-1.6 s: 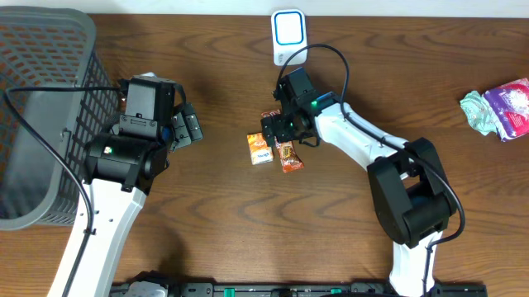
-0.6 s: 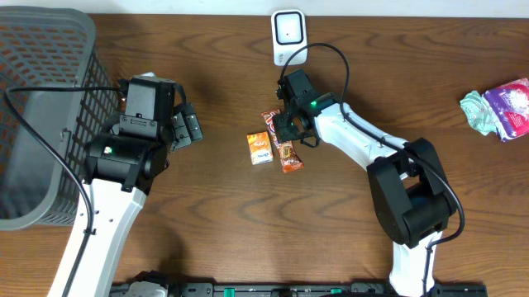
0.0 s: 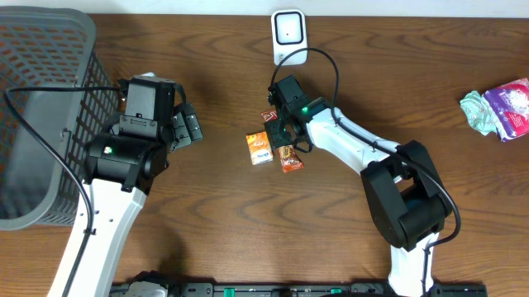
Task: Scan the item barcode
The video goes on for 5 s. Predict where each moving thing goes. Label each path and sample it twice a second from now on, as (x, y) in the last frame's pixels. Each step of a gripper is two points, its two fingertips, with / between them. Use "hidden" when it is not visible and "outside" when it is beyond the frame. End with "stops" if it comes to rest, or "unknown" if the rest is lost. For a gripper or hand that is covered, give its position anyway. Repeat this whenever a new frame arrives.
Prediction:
red-brown snack bar: (282, 141) (281, 136) (279, 130) (291, 90) (303, 50) (322, 22) (387, 41) (497, 73) (498, 92) stops
robot's right gripper: (271, 137)/(291, 132) (276, 136)/(293, 132) (284, 121)/(284, 121) (284, 43)/(284, 43) (309, 20)/(309, 20) (311, 16)/(311, 16) (421, 25)/(421, 25) (504, 77)/(506, 77) (505, 89)/(523, 96) (455, 47)/(482, 55) (340, 65)/(374, 67)

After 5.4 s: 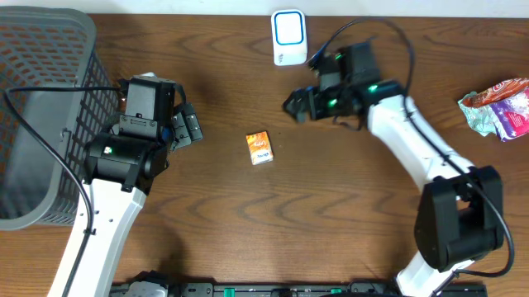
small orange tissue pack: (260, 148) (260, 148) (260, 148) (261, 148) (269, 148) (271, 150) (274, 152) (269, 151) (265, 151) stops
robot's right gripper: (284, 108)/(315, 101) (259, 137)/(290, 133) (259, 141)/(279, 141) (264, 147)/(270, 147) (278, 145)/(278, 145) (275, 149)/(287, 152) (274, 147)/(284, 150) (272, 153)/(272, 153) (269, 150)/(269, 150) (263, 148)/(263, 148) (263, 148)/(263, 148)

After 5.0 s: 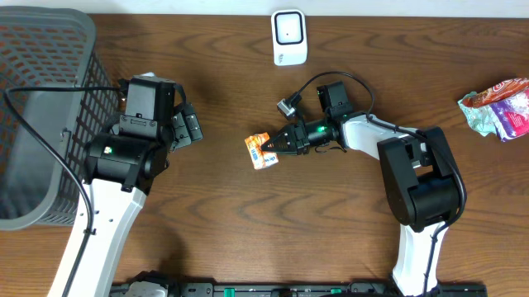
small orange tissue pack: (261, 151) (262, 150) (266, 148) (282, 144) hidden hidden hidden hidden hidden hidden hidden
robot's right gripper: (263, 148)/(263, 148) (263, 148)/(263, 148) (265, 147)/(265, 147) (291, 126)/(291, 126) (315, 77)/(315, 77) (307, 41)/(307, 41) (296, 20)/(296, 20) (303, 21)/(303, 21) (350, 24)/(350, 24) (453, 60)/(453, 60) (454, 71)/(493, 76)

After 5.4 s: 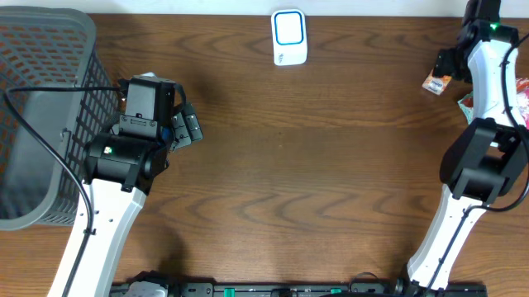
small orange tissue pack: (437, 81) (437, 81) (437, 81) (445, 82) (458, 82) stops
robot's right gripper: (447, 71)/(487, 79) (434, 59)/(434, 59) (425, 65)/(425, 65) (427, 74)/(427, 74) (454, 84)/(454, 84) (471, 19)/(515, 32) (436, 66)/(491, 77) (441, 137)/(502, 146) (417, 176)/(470, 189) stops

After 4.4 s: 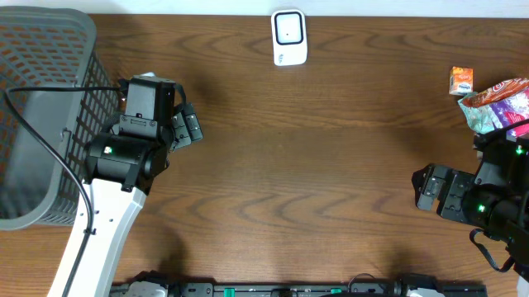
robot's right gripper: (416, 177)/(468, 191) (416, 177)/(468, 191) (417, 180)/(470, 193) (416, 186)/(473, 187) (380, 189)/(432, 165) (365, 182)/(413, 154) (357, 185)/(403, 157) (351, 187)/(394, 161) (355, 179)/(400, 158) (354, 182)/(397, 162) (356, 181)/(399, 163)

